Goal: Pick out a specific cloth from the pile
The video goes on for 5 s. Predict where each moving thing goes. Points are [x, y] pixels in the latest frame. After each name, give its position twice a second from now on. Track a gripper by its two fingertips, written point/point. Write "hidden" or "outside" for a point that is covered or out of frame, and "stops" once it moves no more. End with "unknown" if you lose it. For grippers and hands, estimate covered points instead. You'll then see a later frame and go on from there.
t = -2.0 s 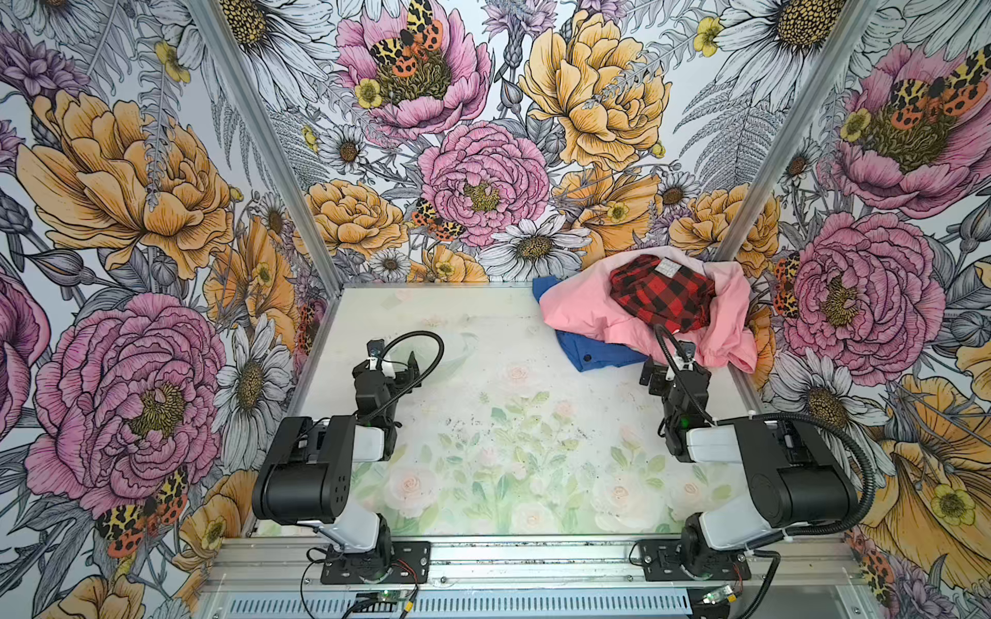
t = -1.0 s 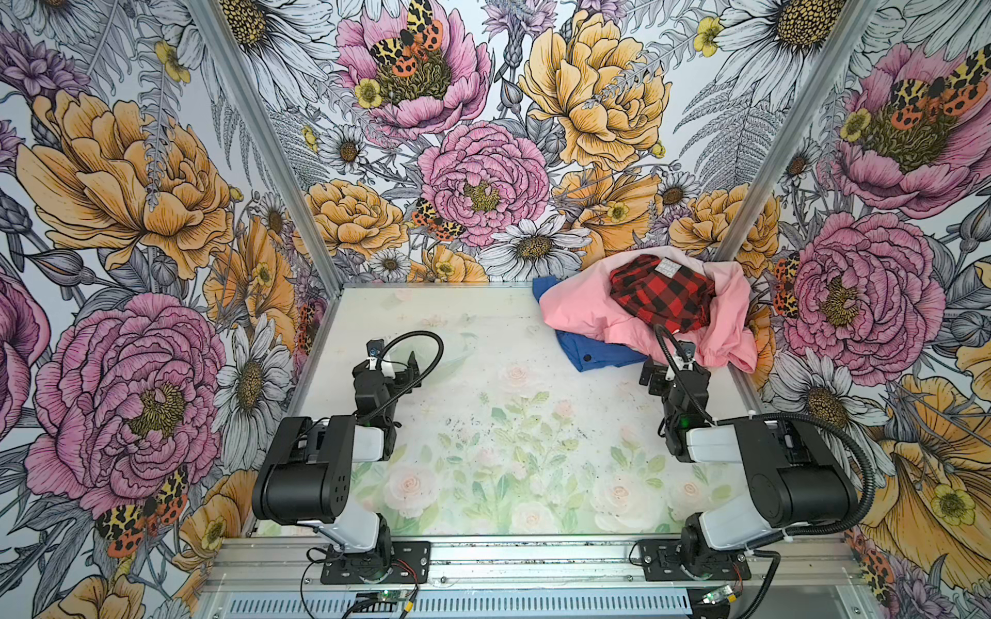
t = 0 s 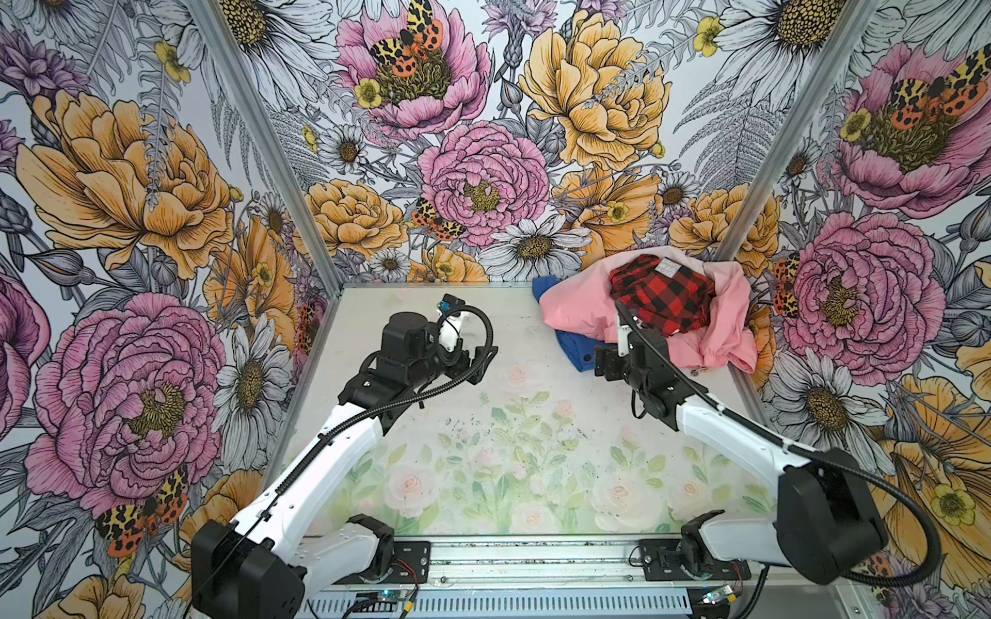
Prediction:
blue cloth: [599, 327] [599, 327] [599, 327] [599, 327] [598, 328] [607, 268] [626, 258] [590, 343] [568, 376] stops
left gripper: [458, 340]/[497, 347] [489, 362]/[520, 373] [487, 361]/[518, 372] [483, 359]/[514, 371] [482, 358]/[514, 370] [479, 357]/[511, 368] [458, 361]/[497, 369] [438, 370]/[482, 377] [427, 365]/[469, 372] [431, 366]/[473, 373] [435, 367]/[477, 376]
right gripper: [595, 351]/[626, 347] [556, 353]/[579, 345] [561, 352]/[578, 343] [565, 341]/[579, 334] [580, 324]/[588, 320] [642, 174]/[649, 172] [693, 101]/[700, 97] [617, 256]/[624, 251] [568, 361]/[584, 353] [583, 381]/[605, 371] [632, 396]/[650, 382]

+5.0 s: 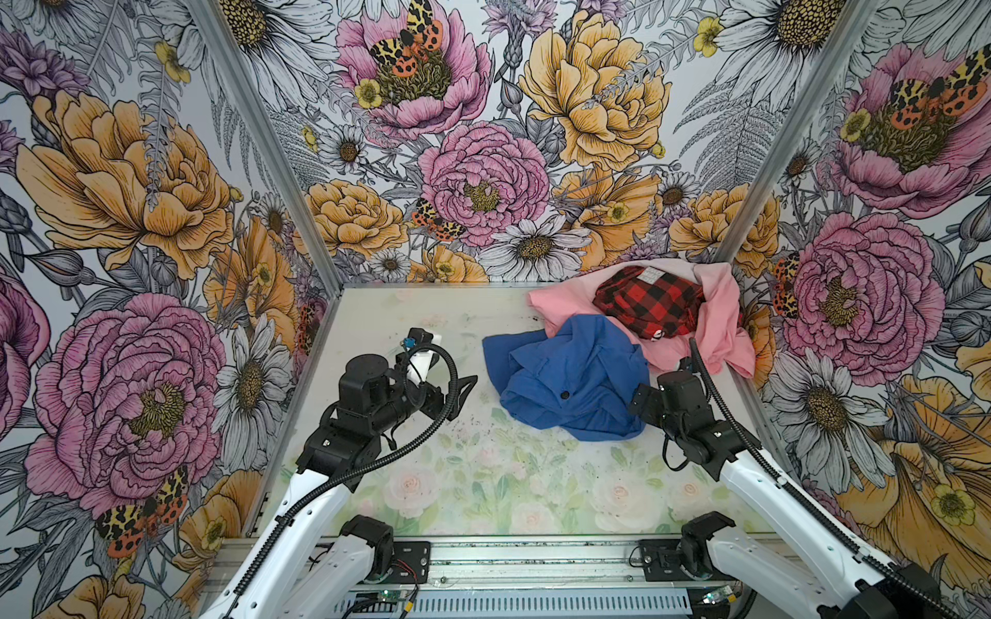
blue cloth: [567, 378] [567, 378] [565, 376] [531, 359] [523, 364] [520, 361] [509, 362] [508, 362] [508, 363] [508, 364] [490, 342]
right gripper: [632, 396]/[650, 382] [609, 412]/[626, 398] [616, 407]/[624, 399] [554, 350]/[561, 344] [520, 370]/[528, 362] [513, 367]/[520, 359] [495, 375]/[504, 365] [491, 358]/[502, 341] [488, 355]/[504, 339] [499, 363]/[510, 350] [484, 327]/[491, 321]

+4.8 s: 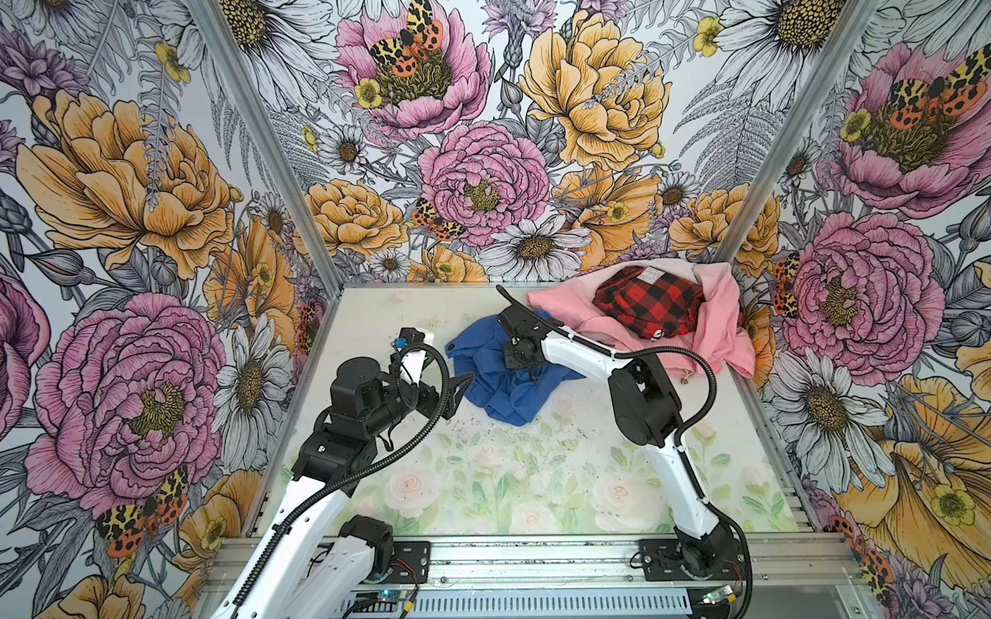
blue cloth: [508, 365] [454, 297] [430, 267] [450, 297] [466, 324] [471, 331] [468, 332] [450, 340] [437, 345] stops
left gripper: [429, 365]/[474, 373] [400, 372]/[447, 387] [384, 376]/[433, 395] [382, 378]/[432, 396] [385, 377]/[434, 396] [390, 376]/[438, 395] stops
right gripper: [505, 361]/[513, 354] [441, 260]/[447, 255] [413, 208]/[417, 204] [434, 246]/[439, 240] [452, 316]/[460, 305] [468, 337]/[478, 322] [466, 342]/[474, 327] [449, 348]/[456, 333] [437, 346]/[444, 330] [456, 368]/[462, 352] [465, 391]/[470, 378]

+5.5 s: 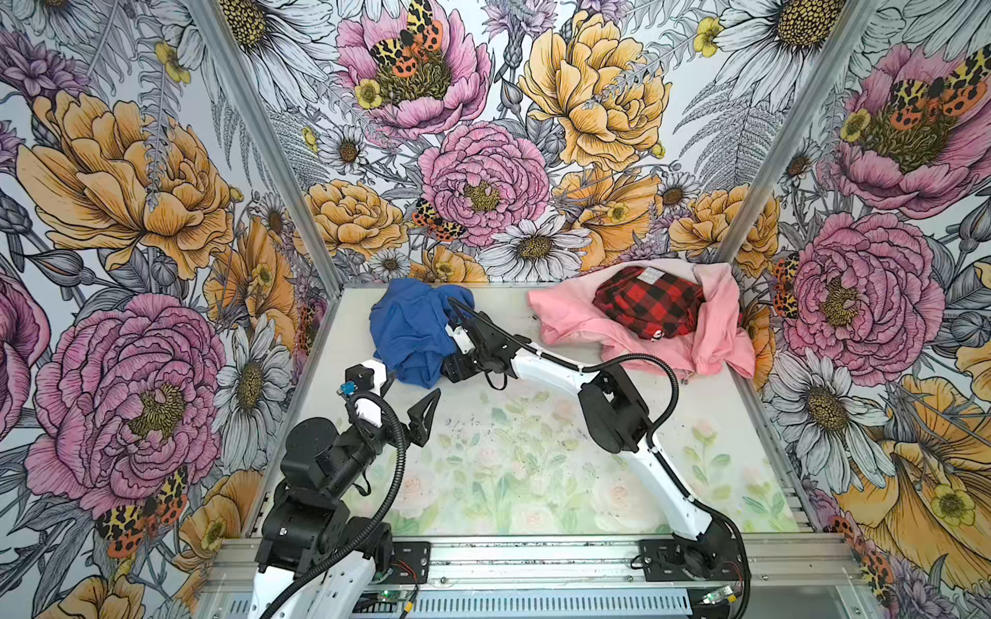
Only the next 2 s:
left gripper: [393, 374]/[440, 388] [406, 374]/[446, 379] [369, 385]/[413, 382] [361, 374]/[409, 368] [365, 364]/[410, 361]
right gripper: [441, 371]/[448, 357] [500, 327]/[517, 319] [640, 358]/[681, 360] [646, 368]/[691, 368] [650, 356]/[695, 357]

